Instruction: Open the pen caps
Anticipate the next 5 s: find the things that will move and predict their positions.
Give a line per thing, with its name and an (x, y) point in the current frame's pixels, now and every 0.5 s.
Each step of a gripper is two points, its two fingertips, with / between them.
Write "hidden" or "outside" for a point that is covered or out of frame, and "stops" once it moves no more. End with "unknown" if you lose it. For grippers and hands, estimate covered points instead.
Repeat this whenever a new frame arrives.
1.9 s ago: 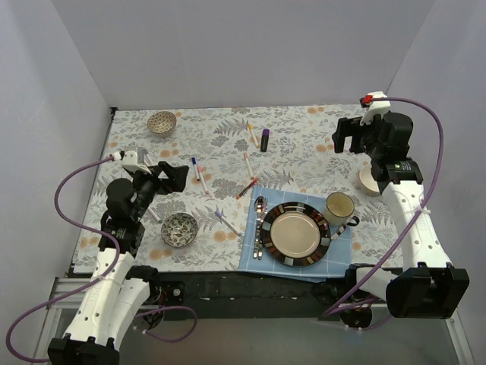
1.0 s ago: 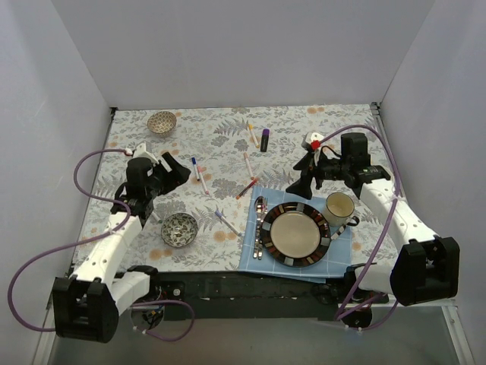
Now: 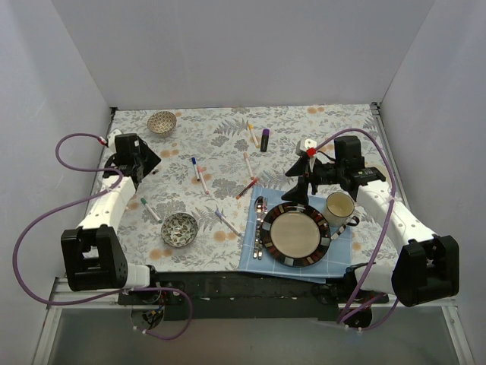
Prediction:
black highlighter body with purple tip: (264, 141) (264, 141) (264, 141) (264, 141) (264, 141) (265, 141) (270, 142) (278, 144) (276, 157) (271, 171) (270, 173)
purple highlighter cap: (266, 132) (266, 132) (266, 132) (266, 132) hidden hidden hidden hidden (268, 149) (261, 164) (261, 166)
robot's left gripper: (144, 170)/(155, 159) (183, 153)/(195, 146) (212, 144)/(227, 140) (177, 155)/(203, 152) (166, 155)/(194, 153) (166, 155)/(194, 153) (167, 155)/(195, 153) (182, 157)/(206, 157) (219, 169)/(229, 162) (249, 163)/(260, 154) (252, 163)/(260, 157)
robot's right gripper: (281, 196)/(285, 175) (281, 196)/(286, 175) (284, 189)/(293, 172) (261, 148)/(278, 139) (261, 139)/(273, 135) (262, 142)/(274, 138) (266, 142)/(271, 141) (276, 148)/(282, 146) (272, 161)/(276, 157) (267, 172)/(269, 168) (264, 174)/(266, 170)

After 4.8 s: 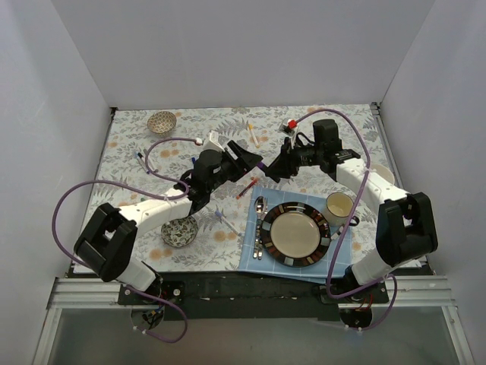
black highlighter body with purple tip: (270, 173) (269, 175) (268, 175) (266, 174) (261, 180) (249, 193) (263, 174) (282, 156) (290, 152) (306, 144) (319, 139)
purple highlighter cap: (261, 166) (261, 167) (260, 167) (259, 165) (247, 152) (213, 118) (204, 115) (202, 126) (200, 134) stops
robot's left gripper: (251, 164)/(261, 156) (255, 164)/(262, 159) (258, 160)/(261, 159) (259, 164)/(262, 164) (261, 163)/(262, 165) (215, 115)/(217, 117) (199, 107)/(202, 106) (202, 123)/(204, 121) (195, 134)/(205, 127) (181, 109)/(199, 99) (165, 161)/(188, 156)
robot's right gripper: (265, 173)/(267, 169) (264, 174)/(266, 170) (262, 176)/(265, 170) (260, 188)/(259, 180) (256, 188)/(255, 187) (244, 206)/(243, 204) (252, 181)/(253, 180) (281, 164)/(282, 163) (286, 162)/(288, 160) (300, 150)/(302, 149) (320, 144)/(322, 143)

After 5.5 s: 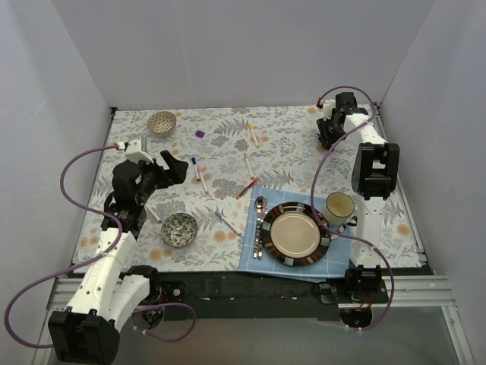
white pen with blue tip: (196, 170) (196, 170) (196, 170) (196, 170) (196, 170) (193, 169) (192, 167) (225, 179) (246, 188) stops
small blue pen cap: (194, 160) (194, 160) (194, 160) (194, 160) (193, 161) (192, 161) hidden hidden (245, 177) hidden hidden
robot's left gripper: (162, 166)/(187, 162) (174, 176)/(195, 168) (182, 166)/(203, 158) (187, 159)/(200, 156) (189, 162)/(196, 160) (187, 160)/(191, 159) (185, 146)/(188, 144) (233, 168)/(235, 167) (244, 170)/(246, 169) stops
robot's right gripper: (323, 146)/(330, 143) (316, 135)/(325, 131) (275, 166)/(279, 160) (274, 163)/(278, 156) (274, 164)/(278, 157) (274, 165)/(278, 157) (270, 175)/(272, 166) (251, 195)/(251, 187) (241, 193)/(243, 190) (239, 191)/(239, 191) (240, 194)/(240, 194)

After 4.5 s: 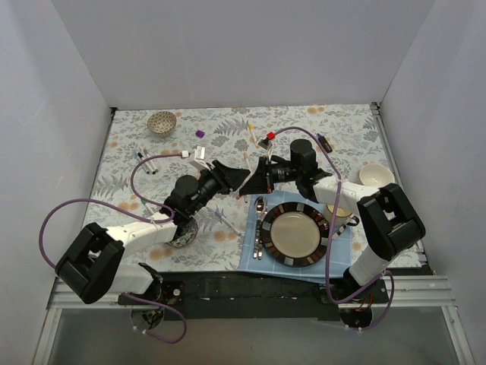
white pen with blue tip: (245, 183) (243, 186) (243, 196) (244, 204) hidden (291, 171) (305, 159) (320, 147) hidden hidden hidden
robot's left gripper: (243, 171)/(249, 170) (245, 172)/(247, 172) (223, 127)/(225, 127) (200, 119)/(202, 118) (196, 140)/(198, 139) (186, 142)/(196, 133) (180, 125)/(197, 114) (181, 154)/(199, 147) (178, 169)/(197, 163) (172, 171)/(193, 164) (172, 171)/(194, 165)
robot's right gripper: (239, 191)/(239, 191) (240, 194)/(240, 194) (237, 197)/(237, 197) (238, 193)/(238, 193) (261, 174)/(261, 174) (275, 163)/(275, 163) (305, 147)/(306, 147) (316, 146)/(323, 140) (266, 135)/(275, 129) (255, 143)/(265, 137) (262, 139)/(263, 138)

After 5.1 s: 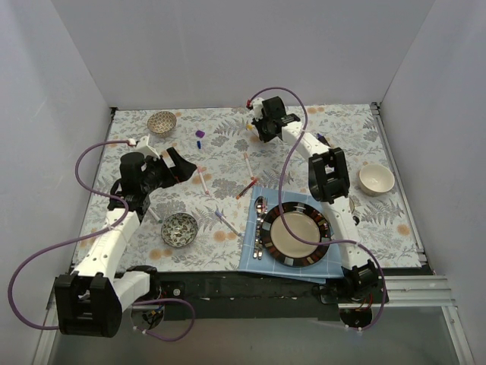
white pen with yellow cap: (257, 134) (266, 144) (252, 155) (252, 155) (252, 154) (253, 154) (255, 156) (256, 157) (252, 160) (262, 159) (275, 154)
robot's left gripper: (176, 172)/(196, 166) (200, 175)/(210, 163) (219, 164)/(229, 149) (207, 158)/(223, 147) (189, 157)/(210, 152) (192, 163)/(210, 156) (202, 167)/(215, 156) (215, 162)/(226, 148) (227, 158)/(239, 144) (231, 156)/(245, 141) (207, 126)/(226, 116)
robot's right gripper: (263, 138)/(263, 138) (271, 148)/(271, 148) (262, 158)/(262, 158) (249, 153)/(256, 144) (257, 159)/(260, 154) (259, 157)/(259, 157) (261, 159)/(261, 159) (261, 160)/(261, 160) (261, 156)/(261, 156) (258, 158)/(259, 158) (265, 158)/(273, 150)

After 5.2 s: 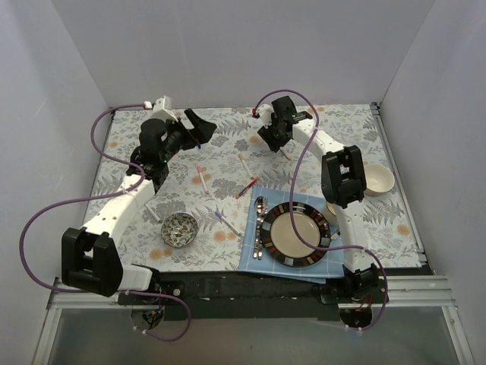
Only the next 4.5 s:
white pen with yellow cap: (283, 151) (299, 145) (306, 140) (308, 138) (304, 144) (289, 155) (276, 165) (267, 168) (261, 166) (261, 166)
robot's left gripper: (195, 131)/(216, 124) (192, 151)/(213, 146) (191, 150)/(213, 146) (191, 151)/(213, 146) (192, 152)/(214, 147) (197, 153)/(217, 148) (215, 174)/(225, 159) (234, 168)/(243, 153) (242, 161)/(251, 148) (250, 161)/(256, 153)
robot's right gripper: (272, 150)/(279, 142) (286, 152)/(293, 145) (294, 141)/(303, 134) (303, 142)/(312, 138) (301, 140)/(305, 138) (291, 148)/(291, 148) (276, 166)/(276, 166) (267, 167)/(267, 167) (261, 166)/(261, 166) (260, 166)/(260, 166)

